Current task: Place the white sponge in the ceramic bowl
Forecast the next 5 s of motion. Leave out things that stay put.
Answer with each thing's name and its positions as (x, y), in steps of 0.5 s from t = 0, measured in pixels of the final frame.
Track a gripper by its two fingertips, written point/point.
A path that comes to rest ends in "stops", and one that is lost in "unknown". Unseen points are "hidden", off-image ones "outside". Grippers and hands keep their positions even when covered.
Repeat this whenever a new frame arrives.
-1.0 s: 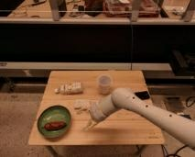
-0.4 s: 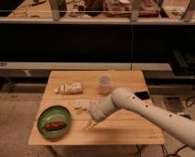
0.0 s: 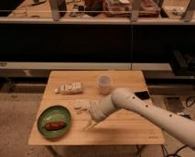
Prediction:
robot's right gripper: (84, 128)/(78, 111) (84, 128)/(78, 111) (84, 128)/(78, 111) (86, 128)/(80, 111) (100, 125)/(98, 109) (102, 115)/(101, 100) (96, 107)/(95, 93) (89, 106)/(88, 93) (85, 106)/(84, 93) (82, 107)/(81, 95) (85, 108)/(82, 91)

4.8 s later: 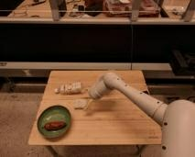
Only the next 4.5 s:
white sponge: (82, 104) (82, 104) (82, 104) (81, 102) (74, 103) (64, 104) (54, 109) (53, 114) stops
robot's right gripper: (84, 108)/(81, 91) (85, 110)/(83, 93) (84, 108)/(83, 98) (83, 103)/(83, 101) (82, 98)/(82, 97) (66, 101)/(66, 100) (56, 105)/(56, 104) (58, 113)/(54, 107) (59, 119)/(51, 102) (60, 119)/(52, 102)

